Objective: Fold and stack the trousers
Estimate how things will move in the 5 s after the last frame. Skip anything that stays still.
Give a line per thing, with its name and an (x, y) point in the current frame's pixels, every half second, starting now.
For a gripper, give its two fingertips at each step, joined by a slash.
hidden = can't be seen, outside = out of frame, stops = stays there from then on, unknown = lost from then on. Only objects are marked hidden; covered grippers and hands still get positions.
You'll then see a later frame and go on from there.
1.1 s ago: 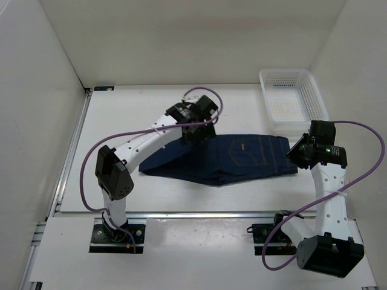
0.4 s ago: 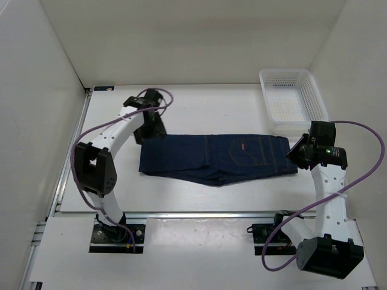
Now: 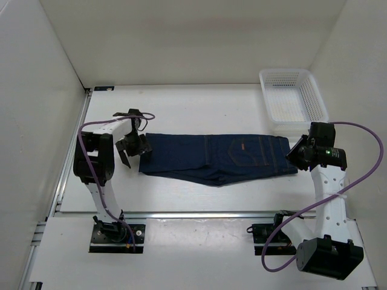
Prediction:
dark blue jeans: (219, 158) (217, 157) (177, 148) (185, 149) (195, 151) (200, 151) (199, 150) (199, 150) (199, 150) (198, 150) (205, 152)
robot's left gripper: (132, 167)/(148, 161) (143, 156)/(143, 156) (120, 117)/(120, 117) (170, 120)/(170, 120) (207, 128)/(207, 128) (221, 137)/(235, 136) (149, 131)/(162, 126) (125, 152)/(141, 145) (127, 155)/(142, 149) stops
robot's right gripper: (287, 158)/(291, 161) (286, 158)/(290, 161) (267, 164)/(275, 170) (256, 160)/(256, 160) (266, 157)/(266, 157) (271, 159)/(271, 159) (265, 154)/(284, 164) (266, 153)/(284, 162) (224, 159)/(238, 163) (226, 159)/(227, 159) (229, 150)/(244, 155)

